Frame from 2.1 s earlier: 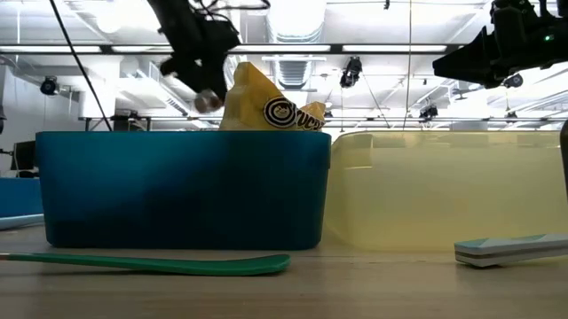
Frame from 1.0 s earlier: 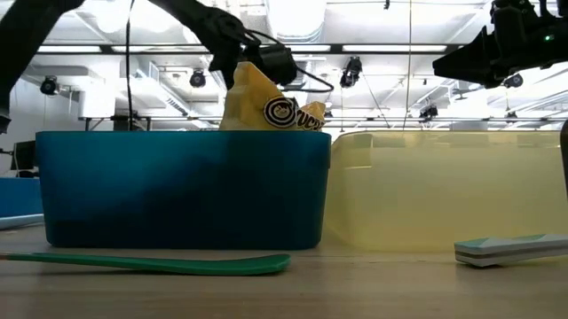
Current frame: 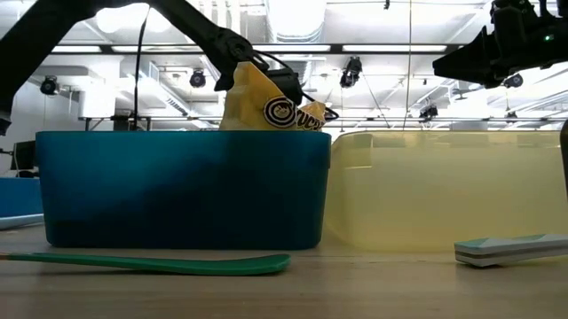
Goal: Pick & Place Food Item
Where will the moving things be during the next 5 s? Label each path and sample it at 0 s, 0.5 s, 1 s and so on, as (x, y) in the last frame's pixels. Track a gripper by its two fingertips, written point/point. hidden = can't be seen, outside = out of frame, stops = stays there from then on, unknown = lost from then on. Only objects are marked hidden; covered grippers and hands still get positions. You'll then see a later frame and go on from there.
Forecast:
robot's left gripper: (263, 194)/(271, 195) (265, 182)/(273, 181) (244, 131)/(255, 130) (205, 116)/(217, 120) (171, 151)/(185, 157) (171, 162)/(183, 169) (166, 174)/(178, 182) (162, 191)/(174, 198) (162, 198)/(173, 205) stops

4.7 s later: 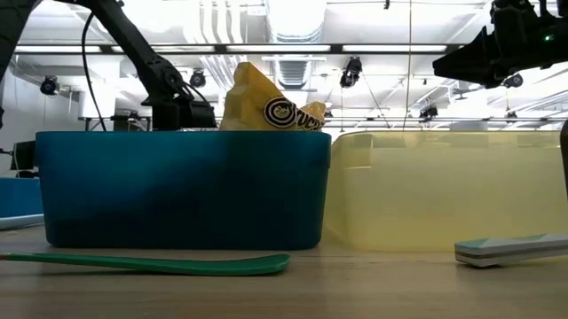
small gray food container: hidden hidden hidden hidden hidden (208, 139) (228, 120) hidden hidden hidden hidden
robot's left gripper: (165, 200)/(172, 203) (165, 200)/(172, 203) (165, 200)/(172, 203) (165, 199)/(172, 202) (174, 179)/(181, 182) (208, 143)/(215, 145) (245, 116)/(251, 116) (270, 120)/(275, 120) (276, 159)/(280, 160) (273, 186)/(276, 187) (274, 188)/(277, 188)

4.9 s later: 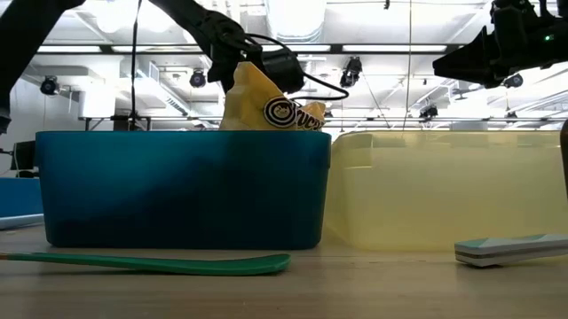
robot's left gripper: (274, 188)/(277, 188) (273, 188)/(277, 188) (273, 186)/(278, 187) (275, 154)/(282, 153) (242, 118)/(252, 115) (190, 94)/(203, 93) (132, 84)/(150, 81) outside outside outside outside

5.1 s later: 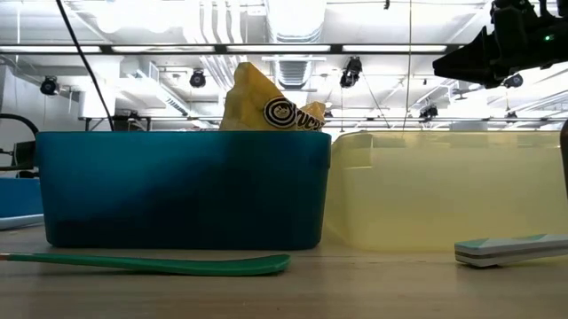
white labeled bottle: hidden hidden hidden hidden hidden hidden hidden hidden hidden (89, 68) (193, 62)
robot's left gripper: outside outside outside outside outside outside outside outside outside (104, 82)/(123, 68) (195, 71)/(206, 61)

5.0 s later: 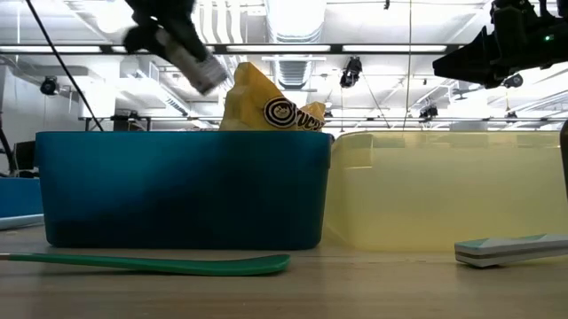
white labeled bottle: (193, 62) (232, 100) hidden hidden hidden hidden hidden hidden hidden hidden hidden
robot's left gripper: (195, 71)/(206, 61) (234, 110)/(243, 103) (269, 140)/(277, 138) (272, 166)/(280, 167) (269, 176)/(276, 177) (269, 178)/(279, 178) (269, 174)/(281, 175) (275, 135)/(288, 129) (240, 91)/(248, 78) (199, 78)/(201, 65) (181, 70)/(183, 56)

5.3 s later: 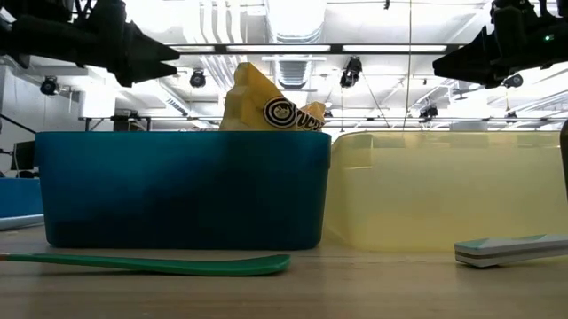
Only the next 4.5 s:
robot's left gripper: (178, 69)/(179, 55) (178, 70)/(179, 54) (178, 73)/(179, 57) (178, 73)/(178, 58) (178, 74)/(178, 59) (178, 74)/(178, 59) (178, 74)/(178, 59) (178, 74)/(178, 59) (177, 78)/(178, 63) (171, 102)/(170, 91)
robot's right gripper: (432, 66)/(434, 72) (432, 66)/(434, 72) (432, 66)/(434, 72) (432, 66)/(434, 72) (432, 66)/(434, 73) (431, 49)/(433, 66) (433, 29)/(433, 48) (432, 31)/(433, 51) (417, 44)/(425, 59) (424, 69)/(440, 80)

